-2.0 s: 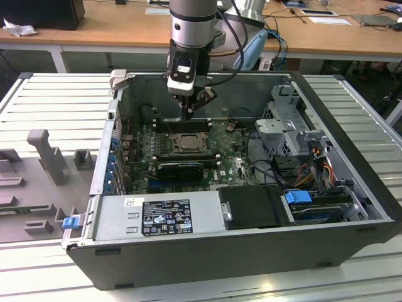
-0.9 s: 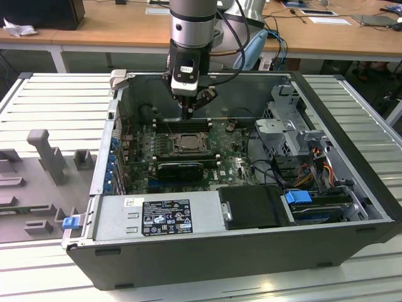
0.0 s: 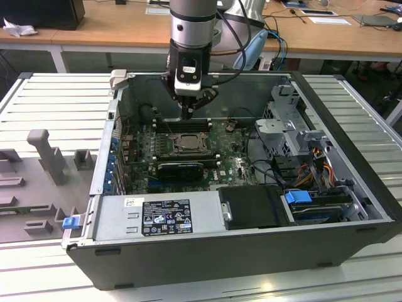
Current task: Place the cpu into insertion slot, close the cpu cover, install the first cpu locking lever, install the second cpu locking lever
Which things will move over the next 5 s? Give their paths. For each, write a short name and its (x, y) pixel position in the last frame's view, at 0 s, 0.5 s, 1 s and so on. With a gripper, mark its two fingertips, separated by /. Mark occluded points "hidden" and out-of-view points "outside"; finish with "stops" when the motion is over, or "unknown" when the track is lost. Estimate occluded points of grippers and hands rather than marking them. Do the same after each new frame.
gripper: (187, 120)/(187, 119) (187, 120)/(186, 120) (186, 120)/(186, 120) (186, 120)/(186, 120) (186, 120)/(186, 120) (186, 121)/(186, 121) (183, 121)/(183, 121) (183, 122)/(183, 122) (171, 124)/(170, 124) (159, 125)/(158, 125) (156, 124)/(156, 124)

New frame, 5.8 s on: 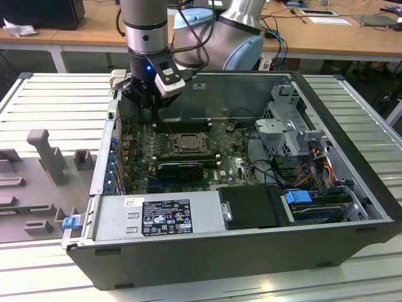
first metal CPU locking lever: (167, 125) (173, 126) (179, 127) (185, 128) (186, 128) (186, 128) stops
gripper: (155, 121)/(155, 121) (157, 120)/(157, 120) (167, 120)/(167, 120) (180, 121)/(180, 121) (185, 120)/(184, 120) (187, 123)/(186, 123) (188, 124)/(187, 124) (188, 125)/(188, 125) (190, 125)/(190, 125) (192, 126)/(191, 126) (193, 128)/(193, 128)

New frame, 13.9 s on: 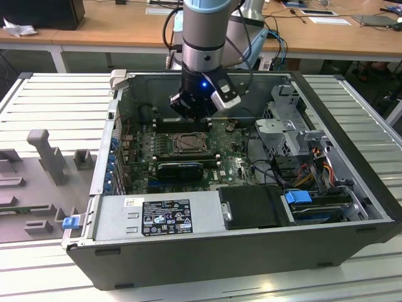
gripper: (196, 128)/(196, 129) (197, 132)/(196, 132) (197, 130)/(197, 130) (197, 128)/(197, 128) (199, 136)/(198, 136) (198, 143)/(198, 143) (194, 146)/(194, 146) (186, 148)/(186, 148) (184, 151)/(184, 151) (182, 155)/(181, 155) (180, 154)/(179, 154)

